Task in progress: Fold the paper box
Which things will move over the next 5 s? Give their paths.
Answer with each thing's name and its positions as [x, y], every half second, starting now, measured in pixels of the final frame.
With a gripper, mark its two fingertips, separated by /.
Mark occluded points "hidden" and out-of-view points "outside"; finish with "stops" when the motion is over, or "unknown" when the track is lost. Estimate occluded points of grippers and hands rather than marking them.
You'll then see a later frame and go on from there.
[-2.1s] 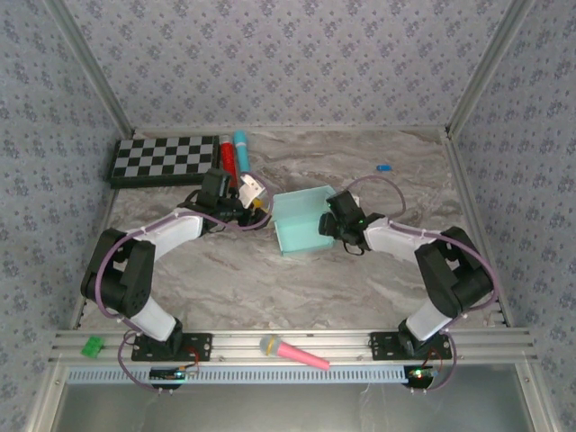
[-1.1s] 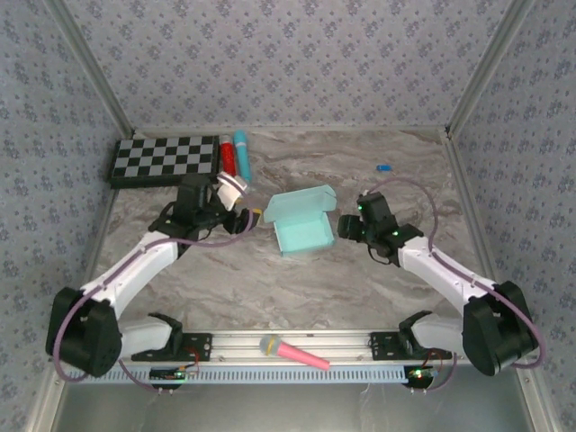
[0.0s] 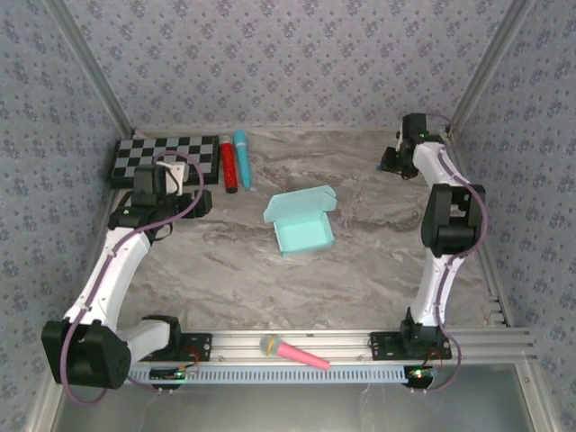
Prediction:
robot's right gripper: [387, 168]/[398, 171] [391, 154]/[401, 157] [390, 161]/[401, 165] [387, 165]/[398, 169] [381, 170]/[387, 172] [382, 173]/[384, 173] [377, 173]/[384, 173] [379, 172]/[385, 172] [378, 174]/[385, 174] [382, 174]/[382, 174] [384, 173]/[384, 173]

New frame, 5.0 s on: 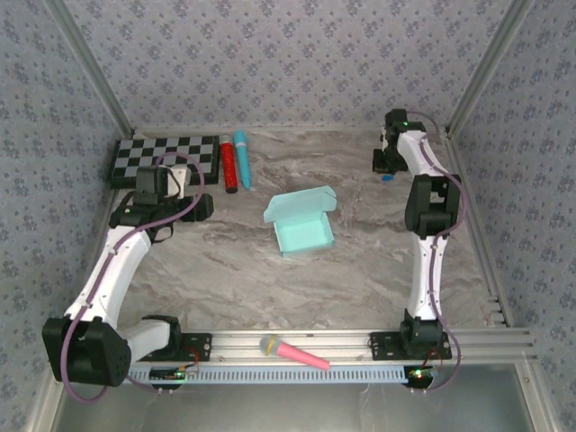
small blue toy: [388, 177] [384, 185] [385, 192] hidden [320, 224] [307, 232] [295, 240] [290, 243] stops
robot's left gripper: [179, 204]/[207, 203] [179, 204]/[207, 203] [179, 204]/[207, 203] [181, 204]/[208, 203] [181, 204]/[209, 203] [181, 204]/[209, 203] [182, 205]/[210, 204] [211, 211]/[235, 212] [236, 216]/[256, 224] [250, 210]/[266, 221] [258, 208]/[271, 216]
robot's right gripper: [384, 173]/[384, 173] [386, 176]/[386, 177] [381, 190]/[381, 190] [351, 207]/[352, 207] [318, 215]/[318, 215] [308, 228]/[308, 228] [300, 229]/[309, 228] [316, 208]/[325, 206] [344, 213]/[357, 210] [340, 212]/[351, 206] [331, 204]/[339, 197]

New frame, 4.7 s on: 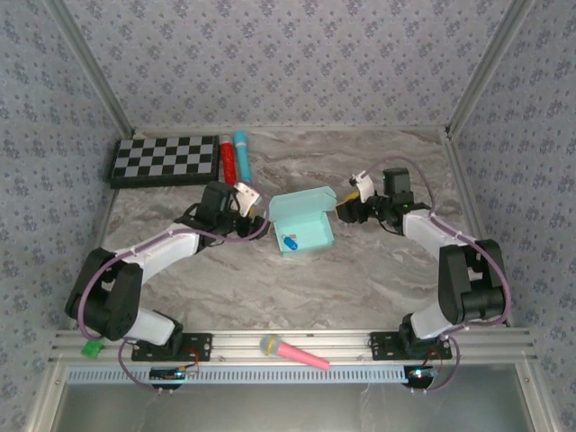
mint green paper box: [302, 219] [302, 219] [301, 219] [301, 216] [301, 214] [301, 211] [301, 209] [301, 206] [300, 203] stops
small blue toy: [290, 243] [290, 243] [285, 242] [287, 240] [288, 237] [287, 234] [286, 230] [285, 227] [285, 224] stops
robot's left gripper: [253, 212]/[268, 222] [261, 207]/[271, 214] [264, 207]/[271, 212] [267, 204]/[272, 207] [267, 201]/[271, 204] [269, 197]/[274, 199] [272, 194]/[277, 196] [273, 193]/[278, 194] [273, 193]/[275, 193] [273, 190]/[275, 190] [275, 192]/[279, 192]
robot's right gripper: [336, 208]/[346, 201] [329, 205]/[336, 199] [328, 205]/[331, 203] [328, 202]/[329, 201] [329, 200]/[330, 199] [330, 197]/[331, 197] [332, 197]/[333, 197] [330, 199]/[331, 199] [326, 192]/[327, 191] stops

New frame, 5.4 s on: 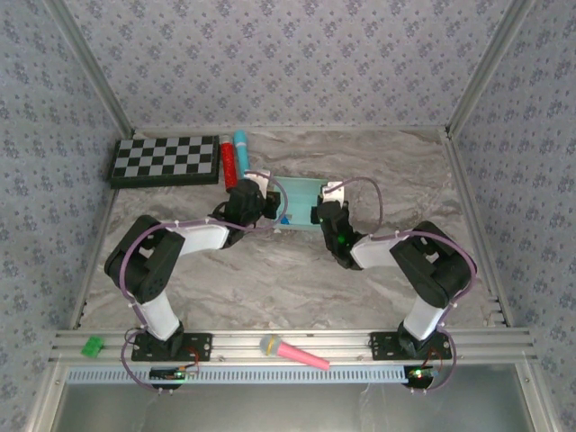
mint green paper box: [299, 204] [296, 210] [295, 212] [294, 214] stops
robot's left gripper: [275, 193]/[277, 194] [275, 200]/[277, 201] [272, 207]/[275, 208] [271, 215]/[274, 216] [269, 217]/[274, 218] [263, 218]/[274, 220] [259, 218]/[274, 222] [251, 222]/[266, 227] [214, 223]/[236, 225] [218, 192]/[239, 189] [253, 192]/[268, 189]
robot's right gripper: [325, 195]/[326, 195] [323, 202]/[324, 202] [321, 209]/[322, 209] [320, 216]/[322, 216] [318, 219]/[322, 218] [316, 221]/[324, 220] [314, 223]/[325, 222] [316, 232]/[329, 230] [336, 236]/[349, 235] [350, 210]/[364, 213] [319, 196]/[332, 197]

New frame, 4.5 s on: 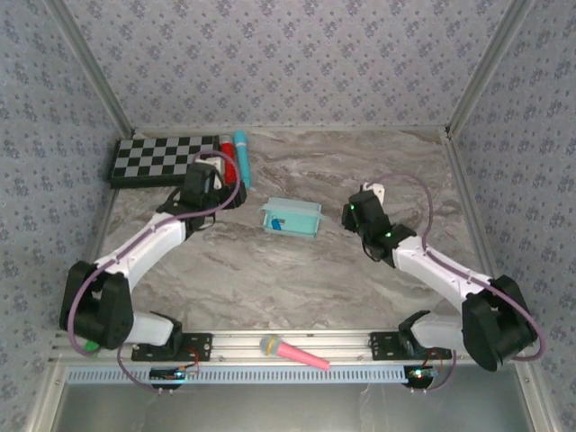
mint green paper box: [292, 217] [292, 217] [292, 217] [292, 219] [292, 221] [289, 221] [284, 225] [284, 228] stops
robot's left gripper: [219, 191]/[240, 189] [254, 192]/[268, 190] [260, 202]/[272, 199] [262, 214]/[274, 212] [265, 219]/[274, 217] [262, 223]/[271, 221] [259, 240]/[268, 237] [258, 246]/[271, 243] [241, 215]/[263, 215] [253, 215]/[273, 216] [258, 226]/[273, 226]
robot's right gripper: [350, 210]/[363, 212] [319, 196]/[331, 198] [312, 207]/[324, 209] [313, 215]/[325, 217] [313, 220]/[322, 221] [307, 213]/[315, 214] [295, 210]/[302, 208] [294, 209]/[304, 206] [312, 196]/[325, 194] [323, 226]/[337, 227] [319, 228]/[332, 230]

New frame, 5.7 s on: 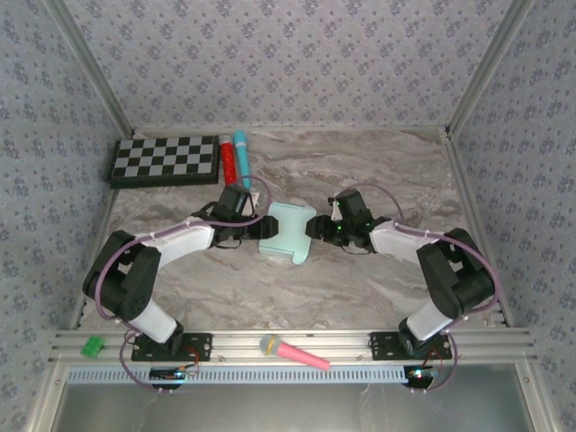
mint green paper box: [287, 231] [287, 231] [286, 231] [284, 229] [284, 224] [284, 219] [282, 219] stops
robot's left gripper: [260, 229]/[276, 228] [258, 224]/[271, 223] [261, 225]/[270, 224] [260, 224]/[271, 222] [263, 221]/[274, 219] [262, 222]/[273, 219] [259, 225]/[270, 221] [258, 221]/[269, 218] [262, 211]/[272, 208] stops
robot's right gripper: [308, 230]/[320, 234] [301, 229]/[312, 233] [295, 227]/[305, 232] [289, 226]/[298, 231] [290, 220]/[300, 223] [282, 210]/[293, 212] [272, 207]/[283, 208] [282, 198]/[295, 199] [285, 210]/[297, 213] stops

